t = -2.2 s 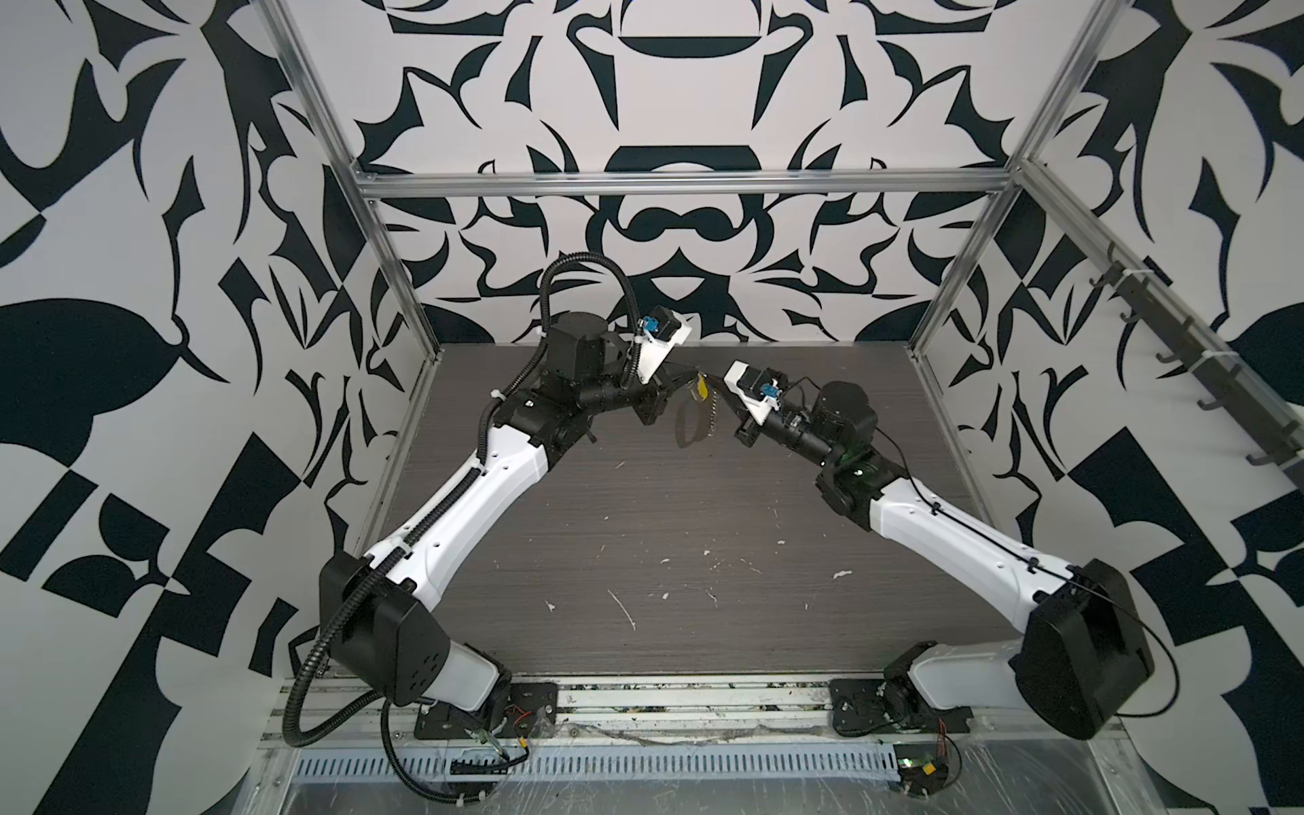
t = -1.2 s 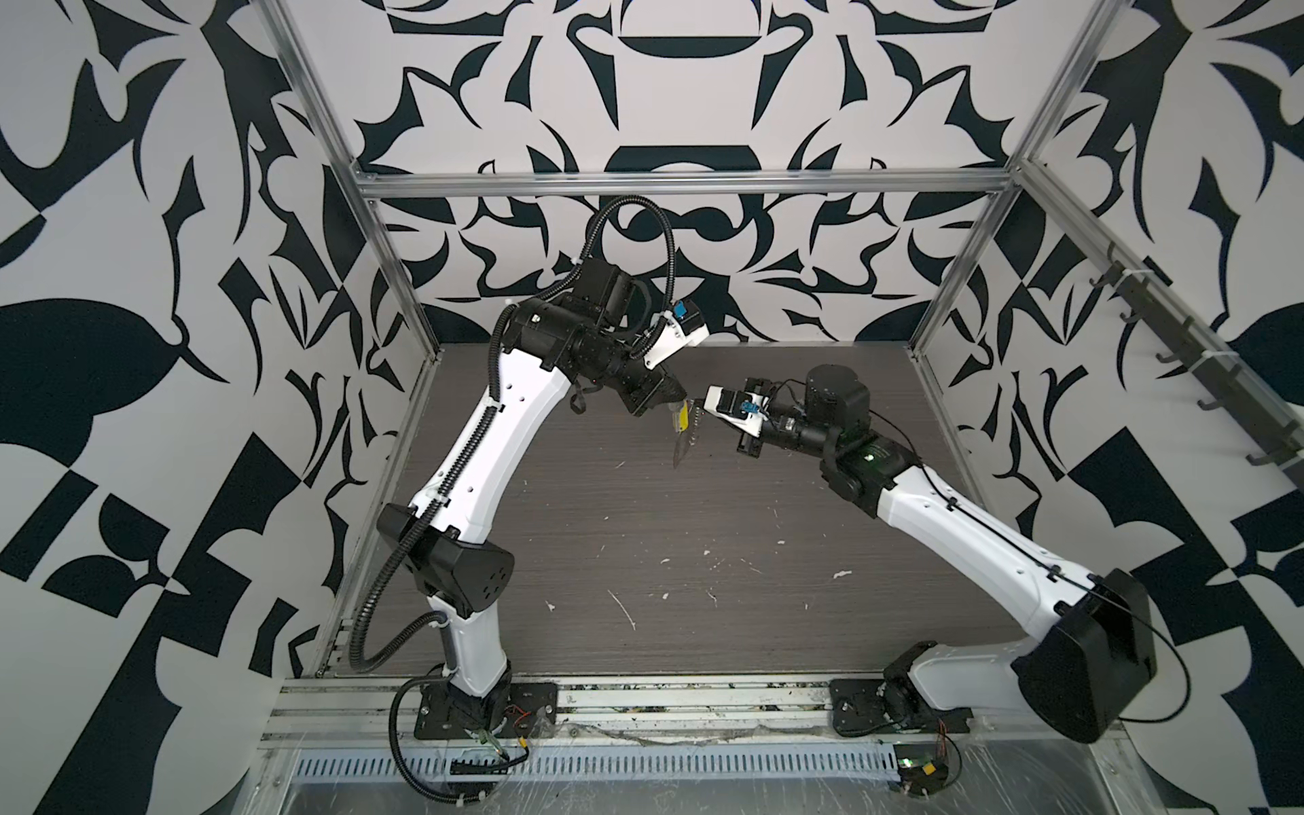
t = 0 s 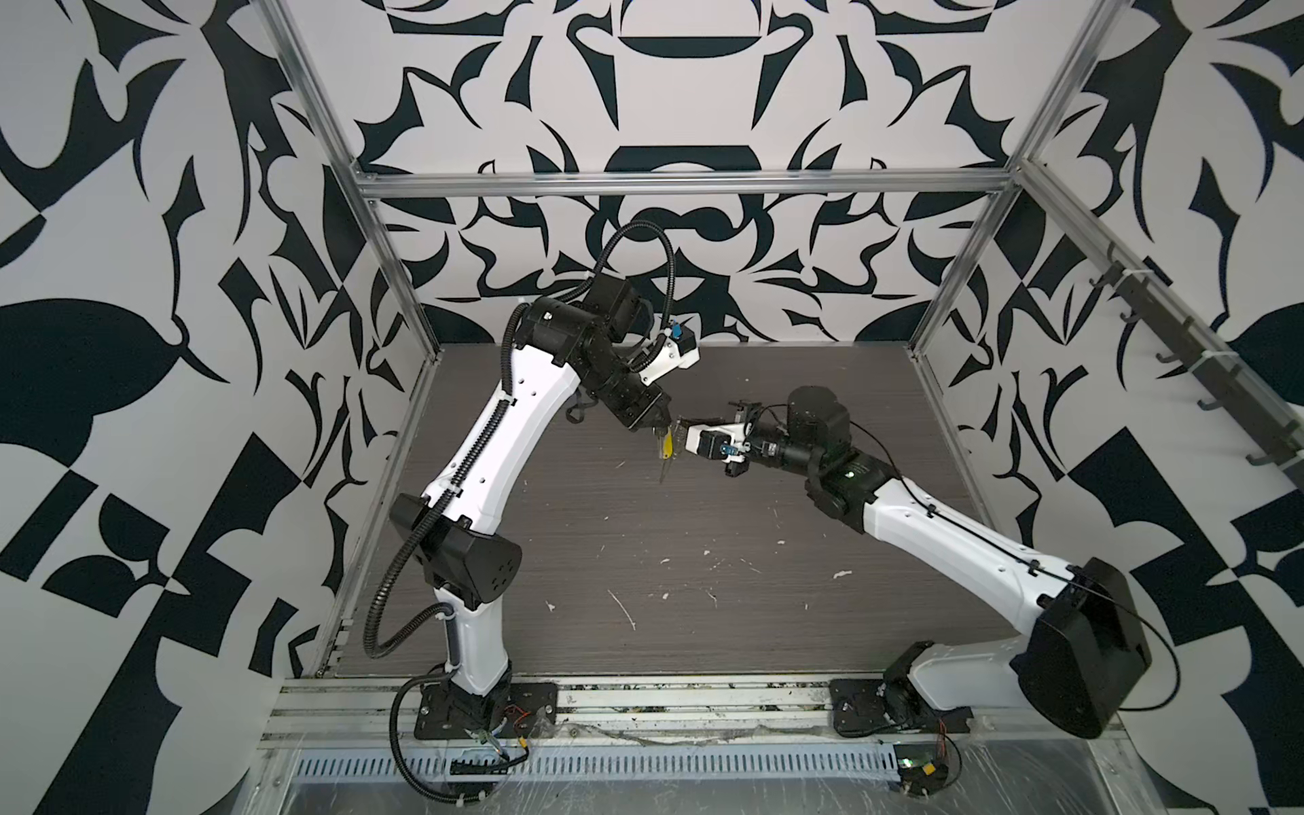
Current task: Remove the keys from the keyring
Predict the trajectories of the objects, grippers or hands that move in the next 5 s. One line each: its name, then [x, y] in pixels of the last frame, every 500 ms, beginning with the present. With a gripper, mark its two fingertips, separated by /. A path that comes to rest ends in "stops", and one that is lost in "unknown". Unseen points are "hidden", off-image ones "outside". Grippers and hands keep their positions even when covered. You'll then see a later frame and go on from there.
key with yellow tag: [666, 440] [664, 459] [662, 471] [663, 466] [661, 462] [653, 465] stops
flat metal keyring holder: [666, 452] [671, 469] [675, 481] [678, 482] [676, 482] [664, 487] [651, 495] stops
robot's left gripper: [663, 422]/[664, 423] [661, 449]/[662, 450] [661, 458]/[661, 458] [665, 448]/[666, 449] [668, 446]/[668, 447] [661, 451]/[661, 452] stops
robot's right gripper: [686, 420]/[686, 419] [682, 447]/[682, 447] [682, 456]/[682, 455] [689, 445]/[689, 445] [690, 446]/[690, 445] [695, 444]/[700, 431] [691, 448]/[696, 435] [671, 471]/[675, 454] [664, 476]/[668, 462] [659, 469]/[661, 459] [658, 463]/[658, 462]

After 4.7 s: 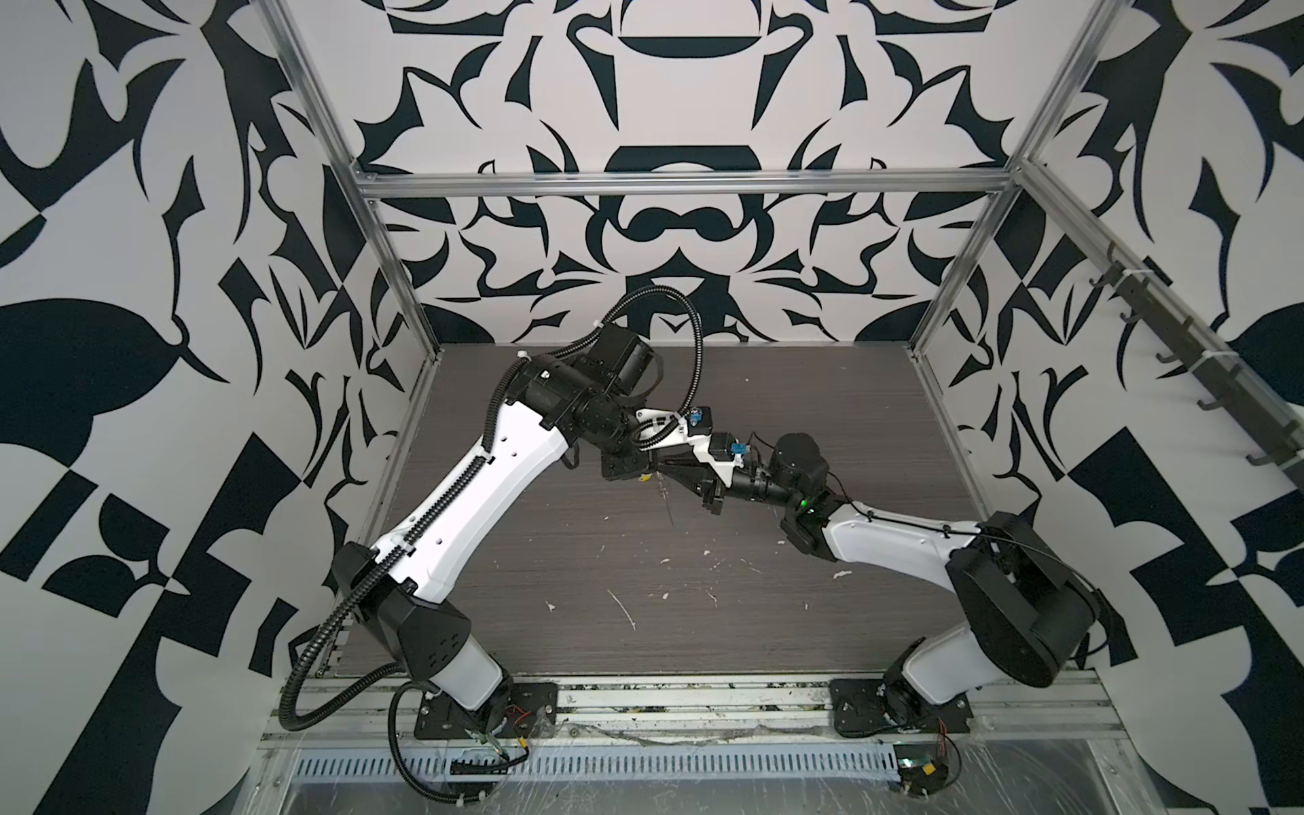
key with yellow tag: [646, 471] [650, 471] [658, 456] [664, 462] [664, 450] [655, 445] [640, 432] hidden hidden hidden [597, 491]
flat metal keyring holder: [662, 497] [656, 497] [666, 491] [672, 484] [667, 472] [673, 465] [711, 467] [771, 468] [799, 480] [809, 496] [819, 511]
robot's left gripper: [658, 458]/[658, 459] [654, 455]/[655, 456] [656, 448]/[656, 449] [661, 446]/[661, 447] [661, 444]/[661, 444] [655, 437]/[656, 438] [635, 422]/[635, 423] [614, 438]/[614, 439] [590, 463]/[591, 463] [588, 496]/[589, 496] [606, 478]/[607, 478]
robot's right gripper: [658, 467]/[659, 460] [661, 460]/[661, 459] [675, 451]/[675, 450] [677, 449]/[677, 448] [677, 435]/[677, 435] [682, 433]/[683, 432] [714, 430]/[714, 429] [776, 436]/[776, 436] [828, 473]/[829, 473] [824, 479]/[825, 479] [803, 463]/[803, 463]

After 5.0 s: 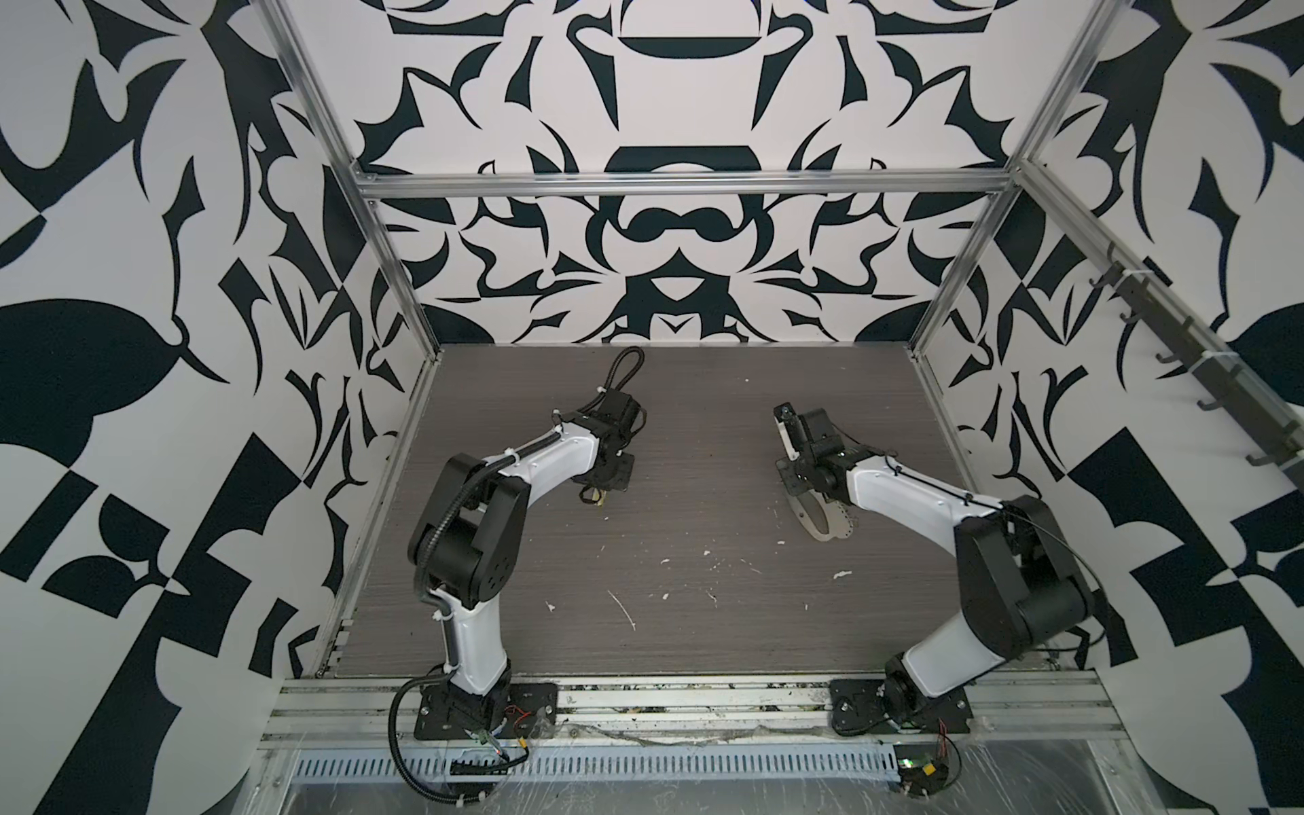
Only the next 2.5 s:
robot's left gripper: [606, 478]/[607, 478] [587, 470]/[622, 480] [517, 425]/[572, 426] [462, 469]/[517, 456] [467, 475]/[519, 466] [456, 468]/[506, 454]
robot's right gripper: [803, 463]/[803, 463] [789, 464]/[804, 458] [798, 455]/[849, 444] [826, 475]/[879, 476] stops

